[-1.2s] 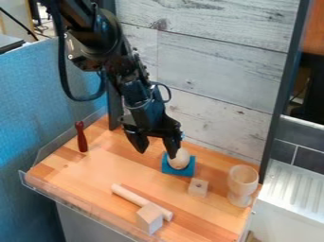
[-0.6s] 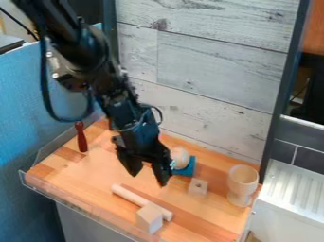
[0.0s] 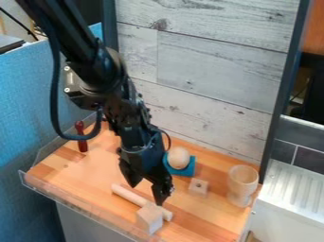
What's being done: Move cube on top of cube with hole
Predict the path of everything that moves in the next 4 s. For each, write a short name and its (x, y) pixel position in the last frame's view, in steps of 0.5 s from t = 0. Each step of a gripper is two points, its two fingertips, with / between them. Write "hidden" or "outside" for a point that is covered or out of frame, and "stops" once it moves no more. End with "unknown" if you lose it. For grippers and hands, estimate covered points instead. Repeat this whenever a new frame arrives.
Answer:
solid wooden cube: (149, 218) (149, 219) (148, 220) (162, 206) (175, 192) (188, 178) (193, 175) (196, 175) (199, 175)
wooden dowel: (142, 202) (142, 202) (143, 202) (145, 199) (148, 196) (151, 193) (150, 193) (149, 194) (148, 195)
black robot gripper: (133, 187)/(159, 205) (136, 198)/(161, 218) (136, 205)/(159, 227) (148, 195)/(172, 213) (161, 185)/(184, 198) (174, 174)/(196, 183) (179, 173)/(203, 180) (182, 175)/(208, 181) (185, 176)/(213, 181)

